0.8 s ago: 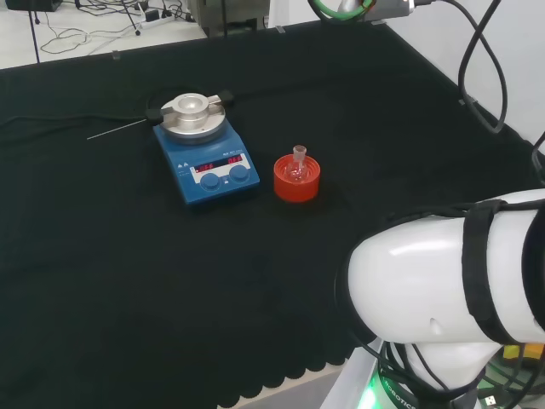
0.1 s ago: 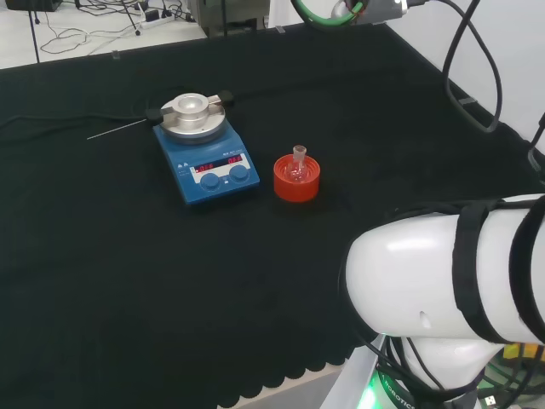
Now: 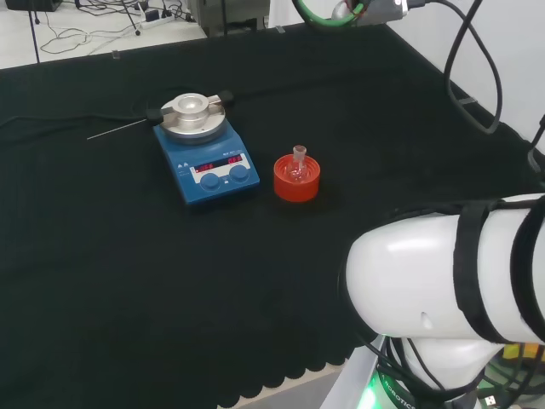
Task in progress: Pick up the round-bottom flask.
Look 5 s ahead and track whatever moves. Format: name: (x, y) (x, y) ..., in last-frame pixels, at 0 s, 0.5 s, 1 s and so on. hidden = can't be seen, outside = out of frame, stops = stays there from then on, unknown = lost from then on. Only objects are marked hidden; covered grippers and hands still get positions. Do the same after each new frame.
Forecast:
robot's hand: outside outside (301, 21) (306, 67) (306, 108) (309, 122) (302, 144) (302, 149) (299, 150) (299, 155) (297, 156)

